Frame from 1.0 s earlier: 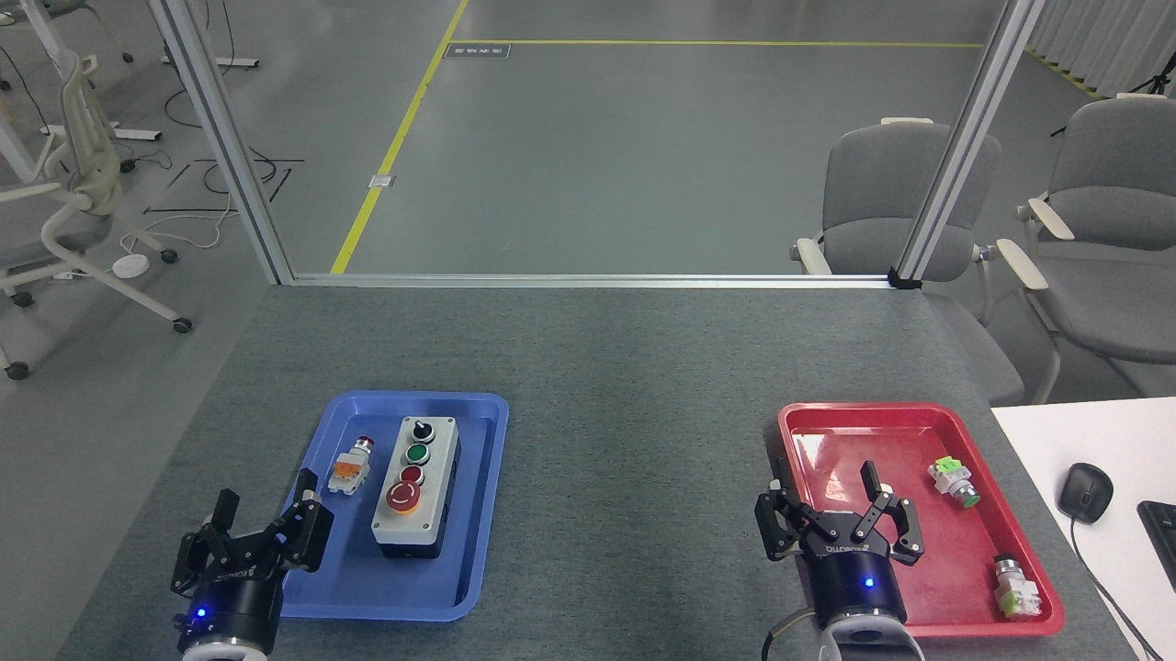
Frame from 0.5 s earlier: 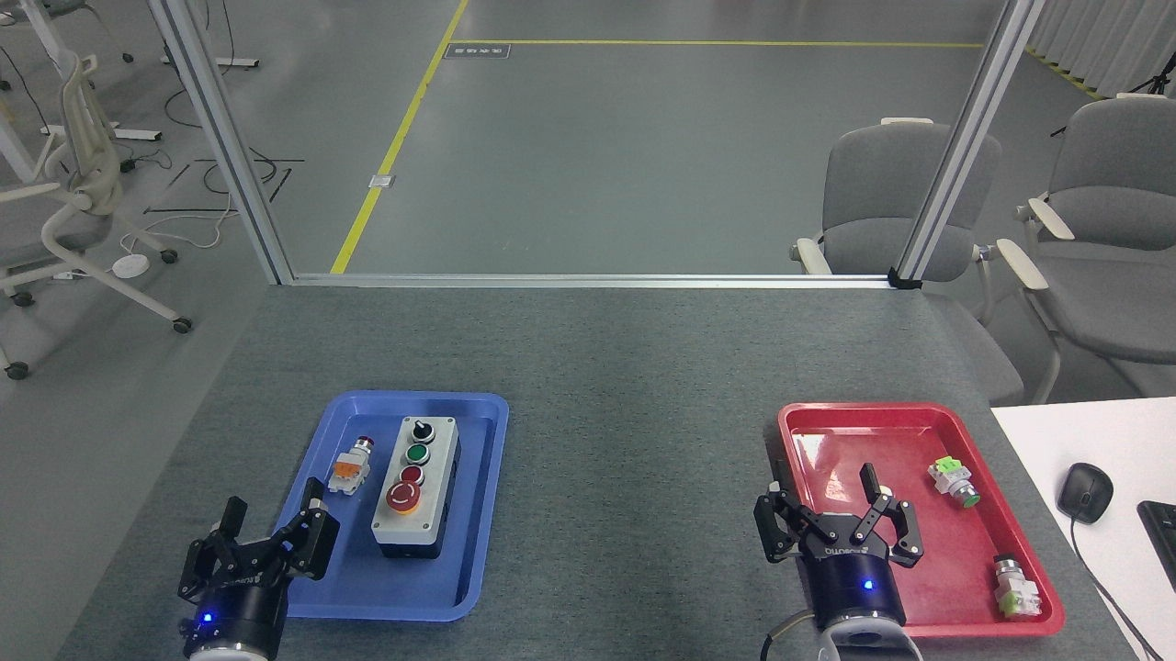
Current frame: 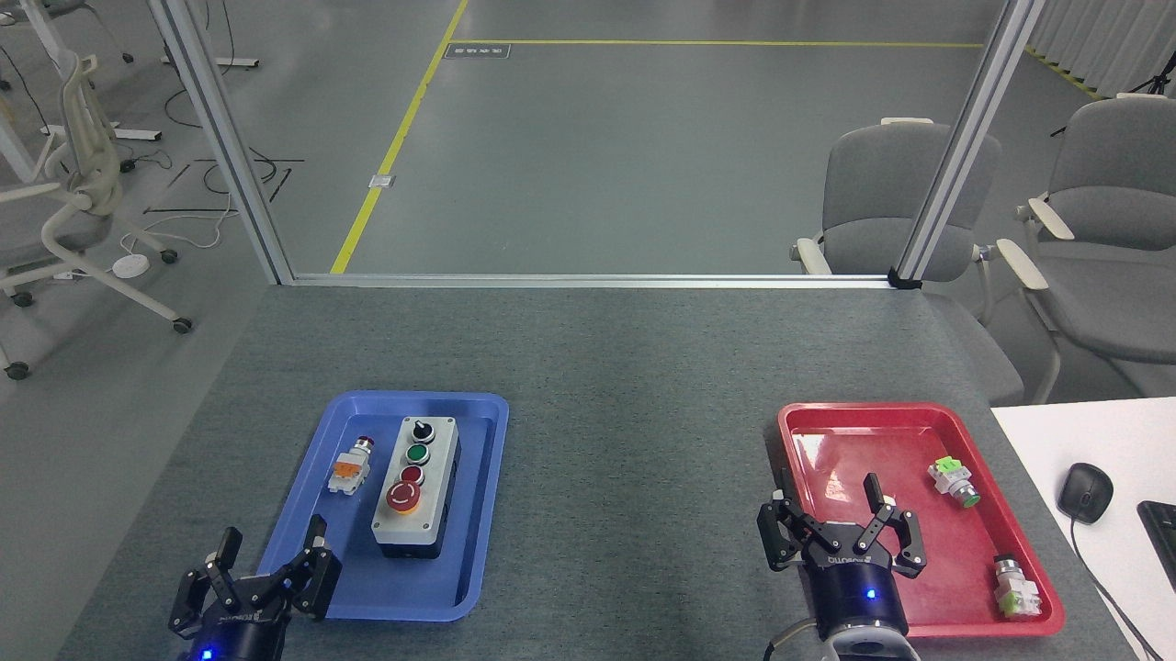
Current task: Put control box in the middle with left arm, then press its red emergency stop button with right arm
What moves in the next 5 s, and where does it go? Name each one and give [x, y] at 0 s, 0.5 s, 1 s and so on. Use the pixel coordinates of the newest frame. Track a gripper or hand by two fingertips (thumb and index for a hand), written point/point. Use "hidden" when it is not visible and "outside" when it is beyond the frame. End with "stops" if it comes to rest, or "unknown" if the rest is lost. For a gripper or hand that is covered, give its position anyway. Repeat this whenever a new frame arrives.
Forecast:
grey control box with buttons: [415, 485] [415, 485] [415, 485] [415, 485] [415, 484] [417, 474] [456, 456] [545, 445] [635, 482] [671, 503] [669, 503]
left robot hand: [318, 518]/[232, 531] [404, 560]/[319, 562] [433, 537]/[353, 541] [440, 514]/[363, 520] [442, 501]/[370, 510] [439, 484]/[374, 495] [476, 470]/[411, 479] [563, 462]/[497, 467] [655, 509]/[587, 494] [687, 551]/[621, 509] [685, 549]/[620, 508]
robot's left gripper: [232, 530]/[310, 517] [321, 561]/[398, 556] [358, 542]/[429, 535] [362, 519]/[432, 512] [374, 504]/[437, 496] [406, 492]/[413, 491] [406, 451]/[406, 451] [539, 456]/[539, 456] [628, 493]/[628, 493] [656, 511]/[664, 514] [640, 499]/[679, 515]

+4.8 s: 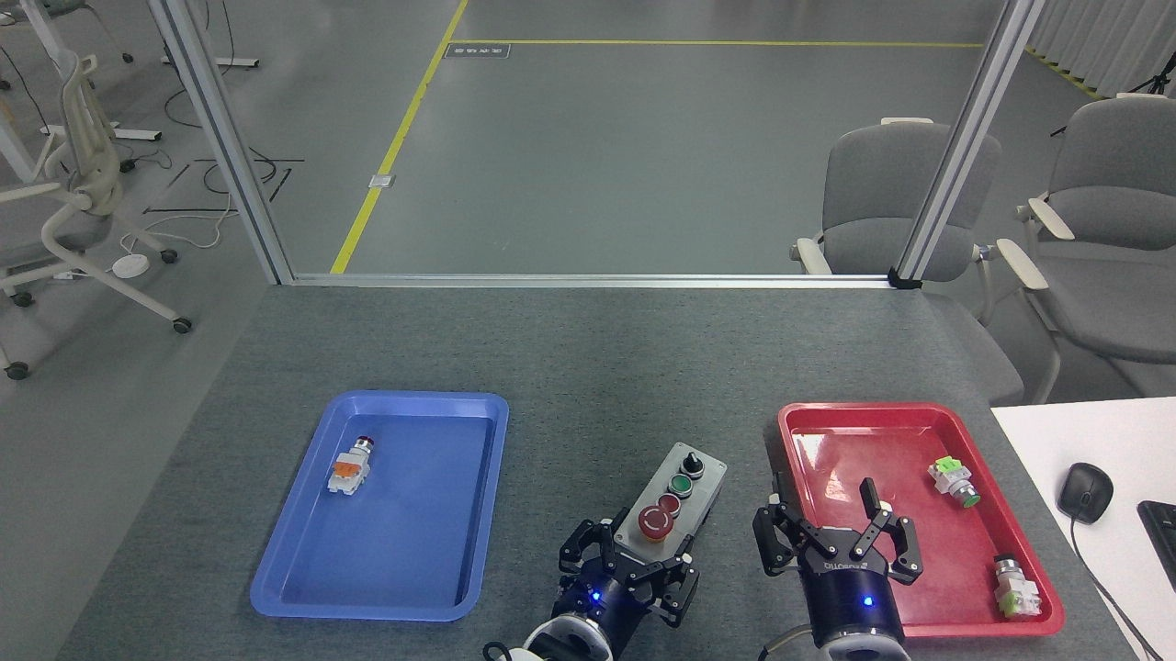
grey control box with buttons: [671, 505] [667, 501] [667, 509] [665, 512] [654, 519] stops
left robot hand: [687, 551]/[621, 510] [682, 545]/[617, 505] [685, 553]/[619, 505] [682, 547]/[610, 509] [549, 526]/[477, 499] [349, 454]/[269, 446] [289, 419]/[205, 428] [281, 411]/[197, 426] [300, 414]/[216, 428] [346, 443]/[267, 459] [382, 474]/[303, 489]
right robot hand: [774, 496]/[867, 481] [768, 503]/[862, 488] [767, 489]/[857, 490] [762, 484]/[850, 489] [761, 483]/[849, 487] [751, 483]/[832, 485] [697, 535]/[742, 485] [639, 575]/[660, 492] [601, 581]/[623, 507] [626, 557]/[645, 498] [709, 478]/[767, 477]
robot's left gripper: [649, 512]/[671, 520] [630, 503]/[678, 523] [623, 506]/[683, 531] [622, 508]/[687, 536] [510, 519]/[573, 547] [255, 436]/[329, 441] [181, 422]/[259, 408] [204, 425]/[280, 412] [204, 417]/[281, 405] [295, 477]/[365, 461] [304, 489]/[375, 473]
robot's right gripper: [858, 479]/[779, 475] [852, 485]/[774, 481] [847, 486]/[769, 482] [841, 486]/[762, 482] [839, 486]/[761, 483] [828, 484]/[757, 482] [715, 482]/[715, 482] [650, 496]/[650, 496] [616, 515]/[616, 515] [646, 501]/[612, 510] [777, 487]/[701, 490]

